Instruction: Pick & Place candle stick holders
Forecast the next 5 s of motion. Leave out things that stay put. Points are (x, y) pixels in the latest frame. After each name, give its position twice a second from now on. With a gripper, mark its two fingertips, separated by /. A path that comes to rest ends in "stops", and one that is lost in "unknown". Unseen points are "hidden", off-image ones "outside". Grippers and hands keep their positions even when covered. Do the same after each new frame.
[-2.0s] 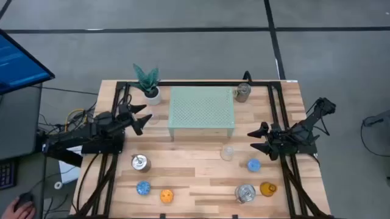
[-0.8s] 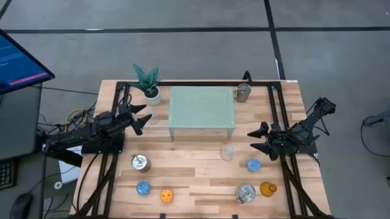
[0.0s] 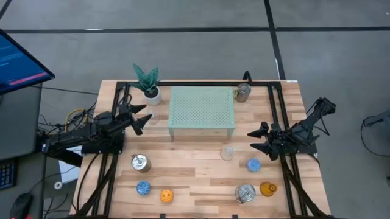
left gripper: (152, 114)/(147, 105) (152, 113)/(147, 105) (147, 108)/(146, 102) (141, 103)/(141, 97) (141, 103)/(141, 97) (138, 97)/(138, 95) stops
right gripper: (250, 145)/(247, 134) (250, 145)/(247, 134) (253, 140)/(248, 133) (253, 134)/(249, 129) (252, 127)/(250, 122) (266, 97)/(273, 90) (276, 82)/(287, 73) (286, 68)/(302, 59) (288, 83)/(290, 68) (303, 100)/(299, 86) (278, 108)/(280, 88)

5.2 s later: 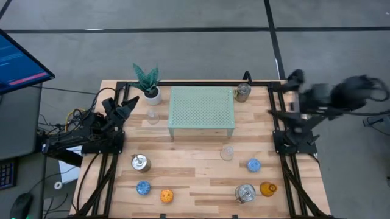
right gripper: (268, 111)/(272, 89) (249, 90)/(252, 81) (241, 89)/(242, 82) (242, 83)/(242, 75) (243, 87)/(243, 78) (241, 91)/(240, 82) (241, 92)/(240, 83) (242, 93)/(241, 83) (245, 98)/(244, 86) (248, 104)/(247, 92) (245, 102)/(245, 90)

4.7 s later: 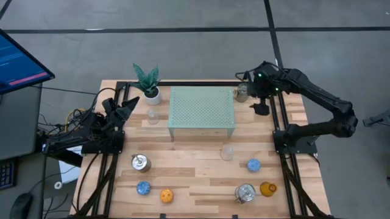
right gripper: (249, 106)/(248, 94) (243, 100)/(242, 87) (239, 95)/(240, 84) stops

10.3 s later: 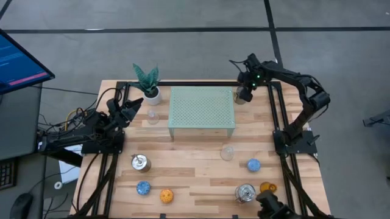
smoky glass candle holder with handle: (241, 95) (241, 94) (244, 86) (239, 72) (224, 81) (208, 96) (200, 94) (200, 94) (199, 94) (195, 94) (188, 93)
right gripper: (237, 96)/(239, 89) (236, 96)/(238, 89) (239, 90)/(241, 83) (236, 76)/(237, 70) (224, 86)/(224, 79) (210, 100)/(208, 93) (202, 97)/(202, 90) (207, 87)/(208, 81) (213, 87)/(215, 82) (204, 94)/(205, 92) (199, 93)/(200, 91)

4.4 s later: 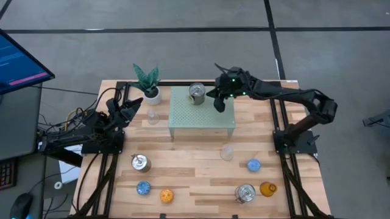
smoky glass candle holder with handle: (197, 94) (190, 93) (182, 92) (182, 91) (181, 90) stops
right gripper: (205, 94)/(207, 92) (200, 93)/(201, 92) (194, 92)/(196, 91) (184, 102)/(185, 100) (183, 96)/(184, 94) (187, 93)/(188, 91) (188, 87)/(188, 86) (197, 85)/(198, 83) (220, 100)/(223, 98) (238, 136)/(243, 138) (256, 173)/(263, 177)

